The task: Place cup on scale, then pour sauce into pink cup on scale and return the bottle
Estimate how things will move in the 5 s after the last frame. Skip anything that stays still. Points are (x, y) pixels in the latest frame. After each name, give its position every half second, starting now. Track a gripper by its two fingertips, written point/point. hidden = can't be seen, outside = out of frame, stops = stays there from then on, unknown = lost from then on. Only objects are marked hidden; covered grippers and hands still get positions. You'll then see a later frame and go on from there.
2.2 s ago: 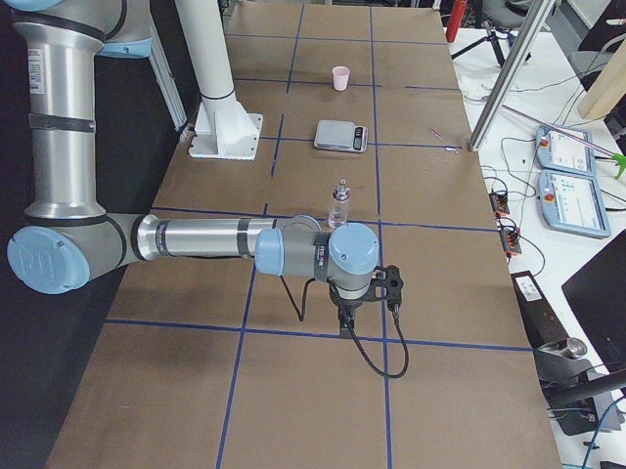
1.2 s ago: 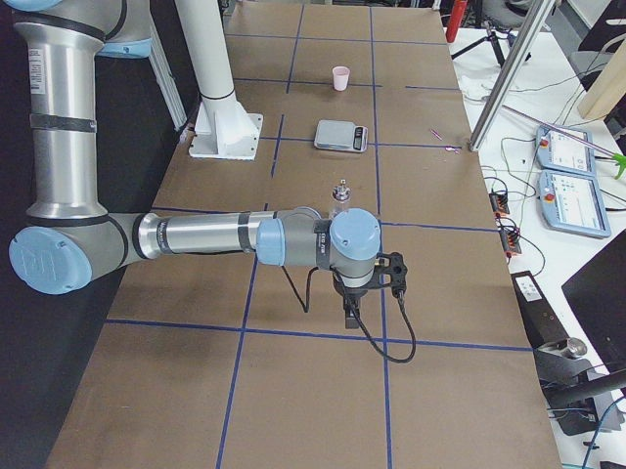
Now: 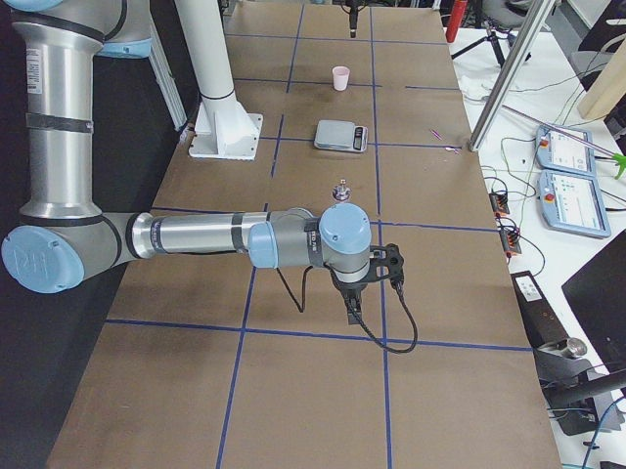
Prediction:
pink cup: (340, 78) (340, 78) (340, 78) (340, 78) (340, 78) (340, 78) (344, 73) (348, 71) (350, 98) (349, 115) (346, 120)
robot's left gripper: (353, 32)/(352, 40) (346, 50)/(347, 59) (344, 58)/(346, 67) (340, 63)/(341, 72) (339, 66)/(340, 75) (339, 72)/(340, 76) (340, 70)/(340, 70) (345, 63)/(345, 63) (347, 90)/(348, 91) (344, 113)/(344, 113) (341, 115)/(341, 115)

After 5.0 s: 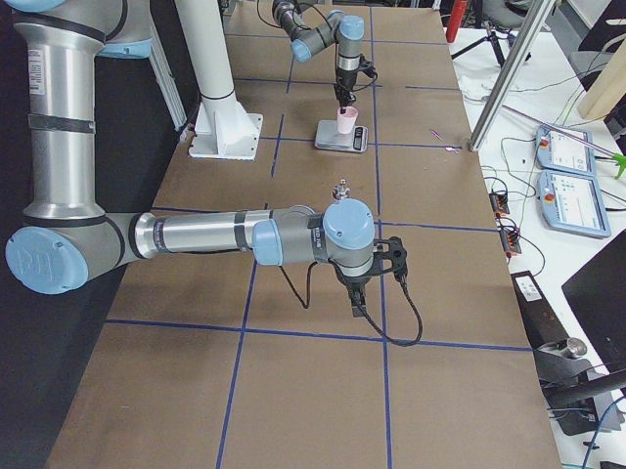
robot's left gripper: (341, 115)/(342, 115) (338, 114)/(340, 117) (329, 98)/(336, 107) (337, 82)/(344, 92) (345, 66)/(351, 76) (352, 49)/(356, 58) (360, 33)/(359, 44) (366, 11)/(357, 22) (368, 1)/(357, 11) stops
robot's right gripper: (354, 272)/(359, 308) (354, 272)/(359, 307) (356, 258)/(360, 293) (348, 204)/(349, 236) (324, 162)/(320, 189) (311, 169)/(306, 193) (311, 177)/(306, 198) (323, 192)/(319, 212) (329, 196)/(327, 216) (329, 201)/(328, 220) (331, 201)/(330, 219)

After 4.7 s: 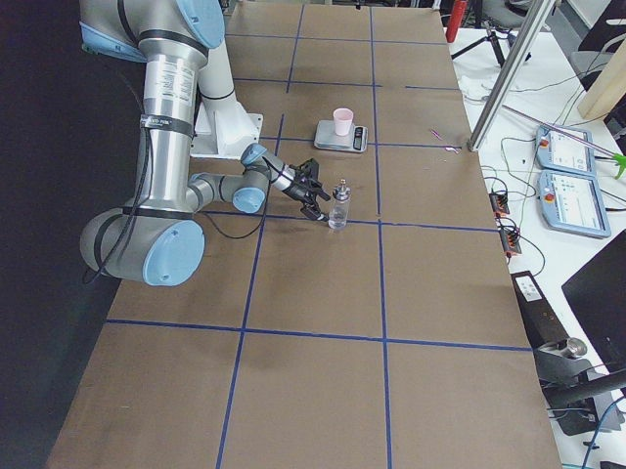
clear glass sauce bottle with metal spout: (339, 206) (339, 206) (339, 206) (340, 206) (341, 206) (342, 205) (350, 184) (358, 163) (366, 143) (362, 137) (358, 132)
robot's left gripper: outside/(357, 11) outside/(358, 10) outside/(358, 9) outside/(358, 9) outside/(358, 9) outside/(359, 9) outside/(359, 9) outside/(359, 8) outside stops
robot's right gripper: (329, 201)/(328, 220) (332, 202)/(331, 220) (333, 203)/(333, 221) (337, 204)/(336, 222) (340, 203)/(339, 221) (347, 204)/(346, 219) (360, 190)/(360, 203) (364, 168)/(368, 178) (371, 140)/(378, 147) (375, 127)/(382, 130) (367, 130)/(374, 129)

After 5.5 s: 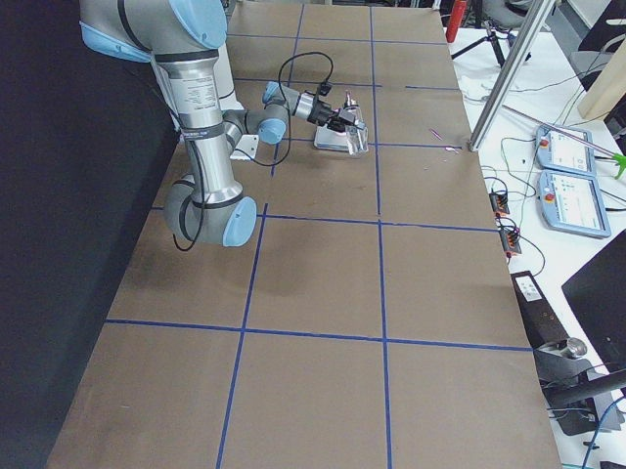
clear glass sauce bottle with metal spout: (354, 126) (353, 125) (354, 125) (356, 124) (357, 123) (359, 118) (361, 114) (362, 117) (363, 120) (362, 123) (360, 126)
robot's right gripper: (358, 133)/(364, 128) (356, 135)/(361, 125) (357, 136)/(362, 122) (359, 136)/(364, 121) (362, 133)/(366, 117) (364, 125)/(368, 108) (367, 123)/(370, 105) (368, 119)/(371, 100) (368, 125)/(371, 107) (367, 132)/(370, 117) (365, 134)/(370, 121)

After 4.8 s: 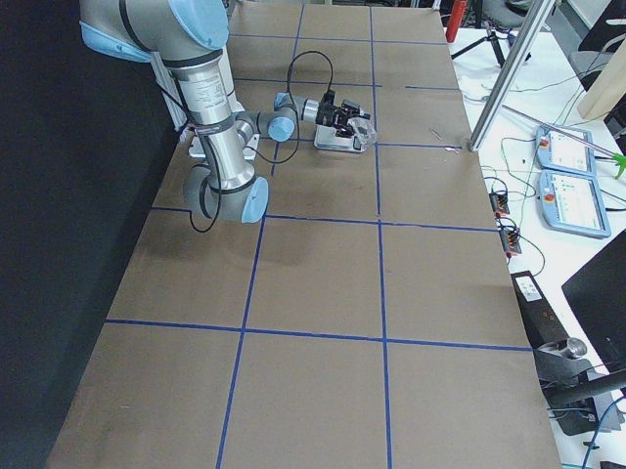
clear glass sauce bottle with metal spout: (361, 126) (360, 127) (364, 129) (368, 130) (369, 139) (364, 157) (360, 175) (356, 187) (353, 192) (350, 196) (349, 199)
robot's right gripper: (366, 133)/(370, 120) (364, 130)/(369, 120) (360, 117)/(365, 117) (367, 123)/(370, 132) (382, 147)/(382, 159) (381, 172)/(378, 185) (373, 187)/(368, 200) (362, 187)/(358, 199) (360, 192)/(355, 204) (357, 197)/(353, 209) (355, 200)/(351, 212)

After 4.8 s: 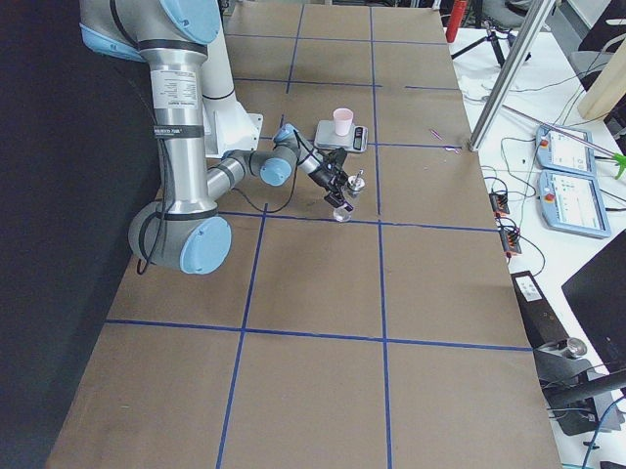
robot's right gripper: (356, 199)/(351, 211) (355, 200)/(351, 212) (355, 200)/(351, 212) (355, 195)/(349, 212) (353, 195)/(346, 212) (346, 196)/(340, 213) (340, 196)/(333, 213) (326, 188)/(318, 204) (300, 172)/(291, 188) (308, 161)/(301, 176) (328, 152)/(326, 171)

